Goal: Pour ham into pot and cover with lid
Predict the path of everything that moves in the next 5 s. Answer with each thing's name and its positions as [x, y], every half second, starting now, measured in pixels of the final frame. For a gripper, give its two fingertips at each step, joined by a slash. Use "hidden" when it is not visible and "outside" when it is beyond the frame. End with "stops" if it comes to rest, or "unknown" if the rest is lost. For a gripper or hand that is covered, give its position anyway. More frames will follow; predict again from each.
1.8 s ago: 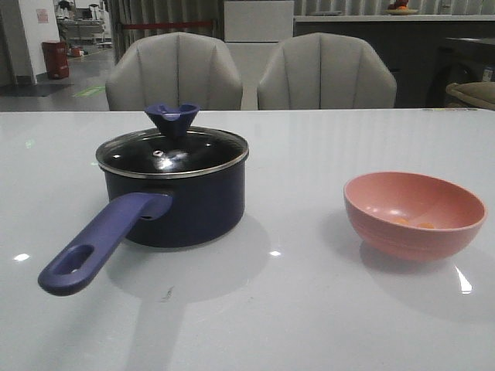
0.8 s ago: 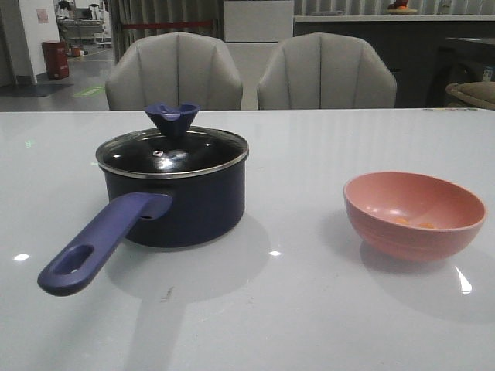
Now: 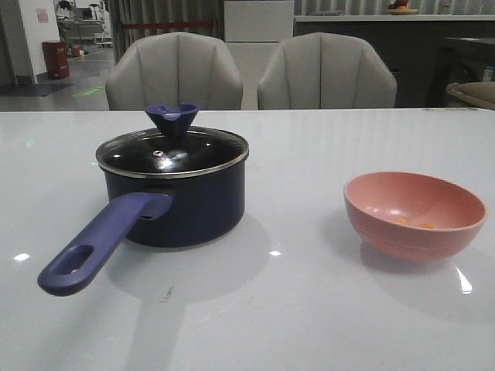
glass lid with blue knob: [172, 147] [172, 147] [172, 147] [172, 147] [172, 147] [172, 147] [172, 147] [172, 147] [175, 144] [148, 109] [60, 126]
robot's left gripper: outside outside outside outside [3, 24]/[67, 18] [161, 74]/[211, 72] [177, 99]/[227, 97] [183, 119]/[232, 116] [189, 119]/[226, 117] [165, 76]/[204, 76] [7, 49]/[56, 55]

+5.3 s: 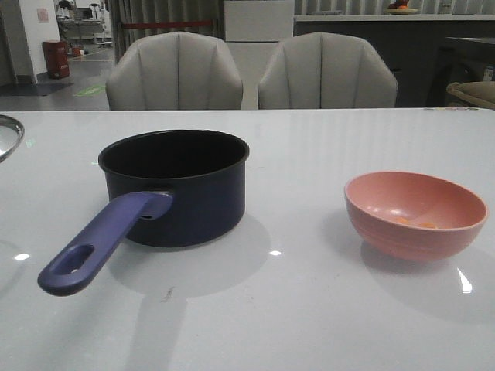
glass lid with blue knob: [5, 138] [5, 218] [7, 225] stops
robot's left gripper: outside outside outside/[8, 205] outside/[27, 116] outside outside outside outside stops
robot's right gripper: outside outside outside outside outside outside outside outside outside outside [461, 181]/outside

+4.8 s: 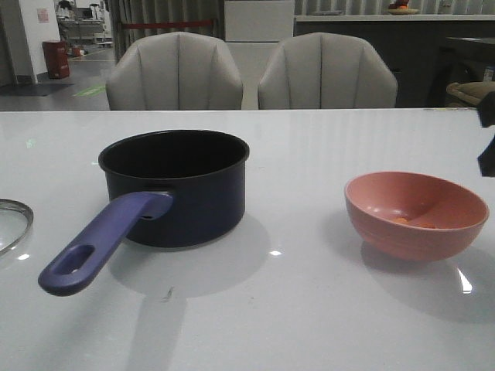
pink bowl: [415, 215] [415, 215] [405, 203] [313, 99] [219, 30] [195, 48] [174, 92] [166, 88] [170, 48] [267, 60] [334, 123]
orange ham slices: [414, 226] [414, 226] [407, 215] hidden [221, 47] [202, 88] [186, 148] hidden hidden hidden hidden
robot's right gripper: outside [447, 209]/[489, 211] [445, 201]/[464, 203] [347, 94]/[362, 95] [255, 20]/[269, 22] [227, 30]/[240, 27] [186, 49]/[194, 34] [180, 58]/[186, 42] [208, 30]/[222, 27] [278, 36]/[293, 36] [383, 105]/[399, 105]

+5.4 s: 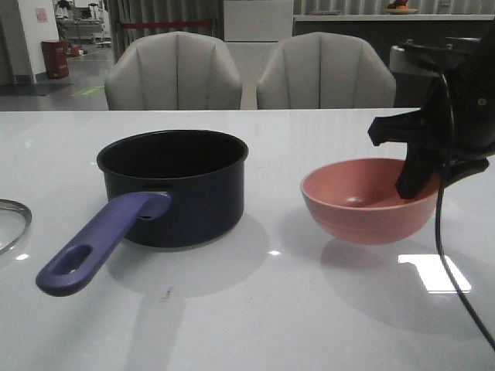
pink bowl: [370, 200] [375, 215] stops
robot's left gripper: outside outside outside outside outside outside outside outside outside outside outside/[4, 196]
robot's right gripper: [403, 184]/[420, 185] [390, 202]/[436, 204] [420, 34]/[476, 32] outside outside outside stops

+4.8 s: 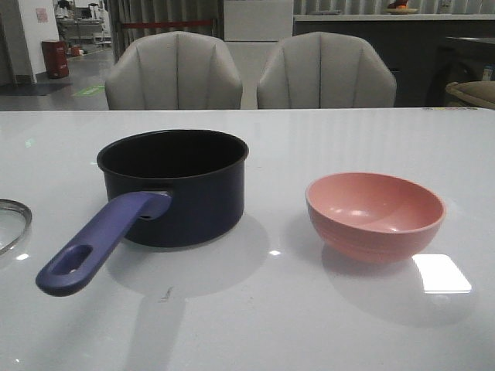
glass lid with blue knob: [9, 226] [8, 226] [5, 217] [6, 165] [64, 105] [153, 115] [164, 135] [166, 141] [167, 146] stops
robot's left gripper: outside/[0, 188] outside/[5, 204] outside outside [88, 60]/[124, 54] [179, 91]/[212, 87] [181, 99]/[213, 97] [183, 106]/[215, 104] [188, 119]/[222, 117] [187, 104]/[227, 102] outside

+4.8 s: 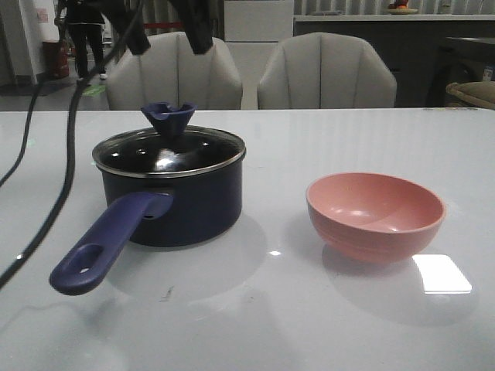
robot's left gripper: [179, 48]/[222, 42] outside outside outside outside outside outside outside stops

